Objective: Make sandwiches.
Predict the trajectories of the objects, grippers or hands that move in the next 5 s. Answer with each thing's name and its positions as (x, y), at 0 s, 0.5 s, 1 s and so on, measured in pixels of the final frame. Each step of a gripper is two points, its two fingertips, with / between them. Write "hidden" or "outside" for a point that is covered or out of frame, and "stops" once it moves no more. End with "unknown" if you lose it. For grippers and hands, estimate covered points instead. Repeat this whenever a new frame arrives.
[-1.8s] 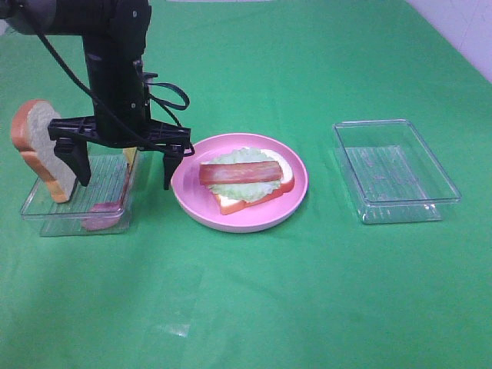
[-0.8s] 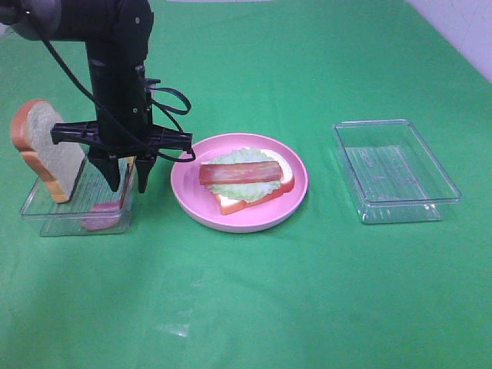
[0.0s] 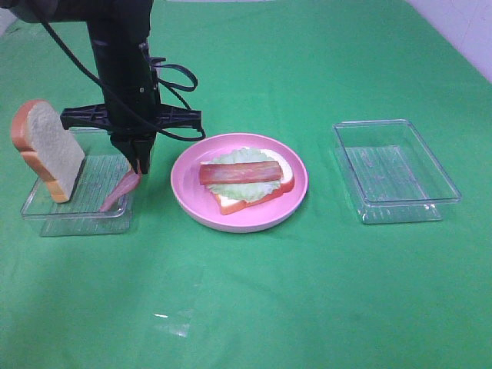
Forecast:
bacon strip: (124, 188) (145, 190) (220, 151) (273, 126) (273, 149) (267, 177) (250, 173) (245, 173) stops
black robot gripper: (137, 173)/(145, 174) (170, 174)/(177, 174) (233, 128)/(239, 125) (276, 100)/(282, 94) (267, 127)/(273, 123) (243, 160)/(249, 157) (219, 158)/(232, 156) (207, 140)/(248, 133) (186, 73)/(255, 63) (119, 29)/(197, 24) (54, 67)/(136, 58)

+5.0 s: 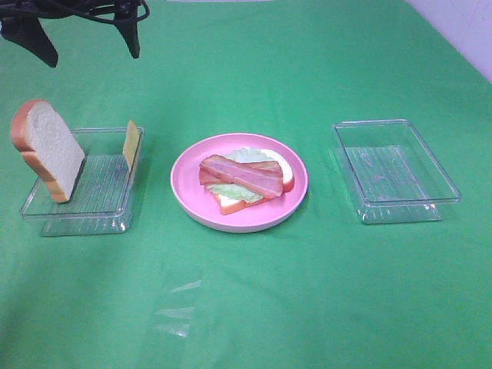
yellow cheese slice: (131, 145) (131, 145) (131, 145) (131, 145) (131, 145) (130, 147) (131, 142) (145, 97) (167, 62) (232, 104) (281, 154)
black robot gripper: (54, 67)/(136, 58) (71, 105)/(149, 94) (86, 148)/(160, 139) (96, 150)/(154, 144) (106, 153)/(148, 149) (114, 155)/(141, 152) (127, 146)/(133, 145) (141, 91)/(147, 90) (164, 50)/(169, 47) (230, 100)/(237, 96) (276, 151)/(283, 146)

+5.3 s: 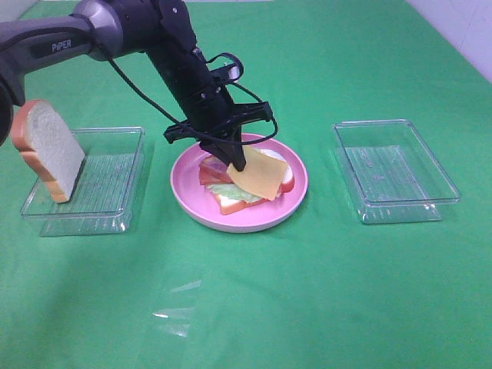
black robot gripper: (238, 171)/(244, 168) (236, 168)/(245, 164) (208, 124)/(270, 114) (130, 82)/(201, 76) (52, 41)/(131, 39) (1, 31)/(68, 29) (0, 84)/(15, 76) (0, 112)/(29, 102) (0, 147)/(66, 135) (19, 144)/(59, 139) (32, 141)/(55, 139)

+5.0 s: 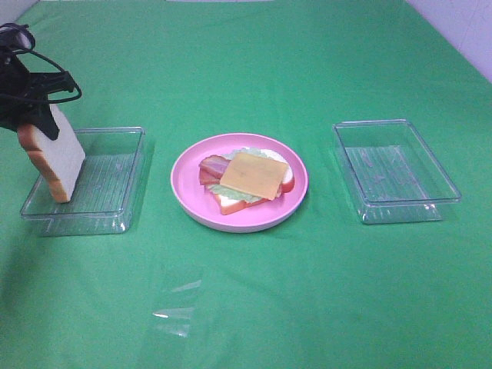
white bread slice: (52, 149) (89, 100) (165, 59) (251, 104) (261, 143) (251, 152) (243, 158) (238, 166) stops
black robot gripper: (32, 141)/(55, 139) (67, 96)/(89, 89) (140, 56)/(162, 47) (229, 100)/(249, 91) (240, 138)/(259, 128) (220, 151)/(255, 134) (193, 149)/(256, 125) (122, 95)/(195, 89) (35, 52)/(118, 55) outside outside

